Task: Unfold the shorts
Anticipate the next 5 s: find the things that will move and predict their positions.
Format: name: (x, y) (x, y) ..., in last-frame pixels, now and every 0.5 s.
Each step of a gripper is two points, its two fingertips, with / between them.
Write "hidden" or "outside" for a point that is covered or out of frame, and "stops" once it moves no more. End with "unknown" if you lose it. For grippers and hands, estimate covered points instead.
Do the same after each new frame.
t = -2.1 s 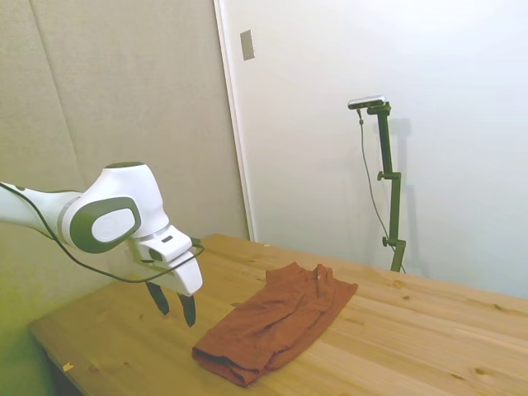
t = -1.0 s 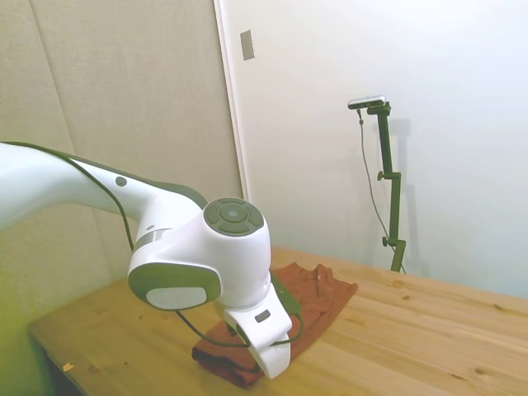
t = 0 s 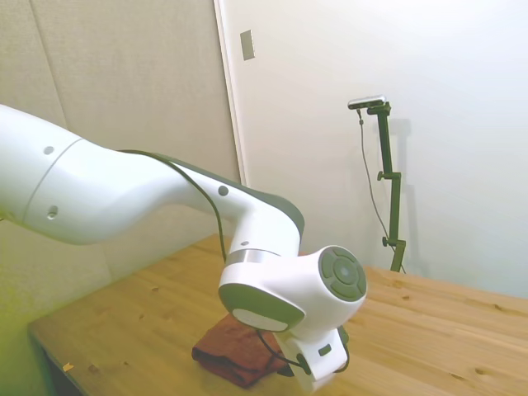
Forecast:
gripper: (281, 371)/(262, 332) (268, 368)/(249, 330) (261, 367)/(242, 330) (259, 370)/(238, 334) (254, 367)/(241, 346) (251, 362)/(249, 358) (260, 355)/(260, 355) (259, 331)/(259, 331) (232, 294)/(232, 294) (209, 297)/(209, 297) (190, 308)/(184, 305)

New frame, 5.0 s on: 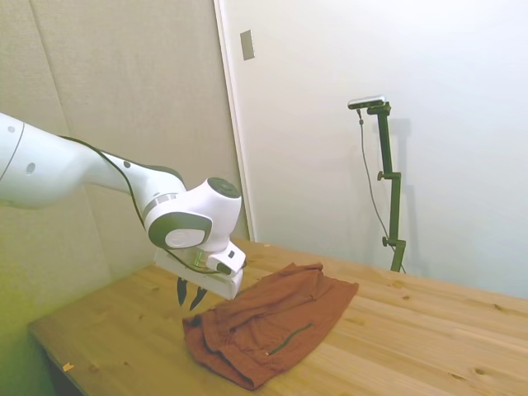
rust-red shorts: (270, 323) (270, 323) (270, 323) (270, 323) (270, 323) (270, 323) (270, 323) (268, 318) (263, 313) stops
gripper: (190, 308)/(184, 305) (251, 289)/(234, 279) (322, 271)/(304, 253) (318, 281)/(307, 264) (313, 278)/(301, 262) (310, 275)/(303, 266) (307, 279)/(305, 278) (284, 250)/(284, 250) (247, 242)/(247, 242) (240, 239)/(233, 237) (267, 276)/(254, 266)

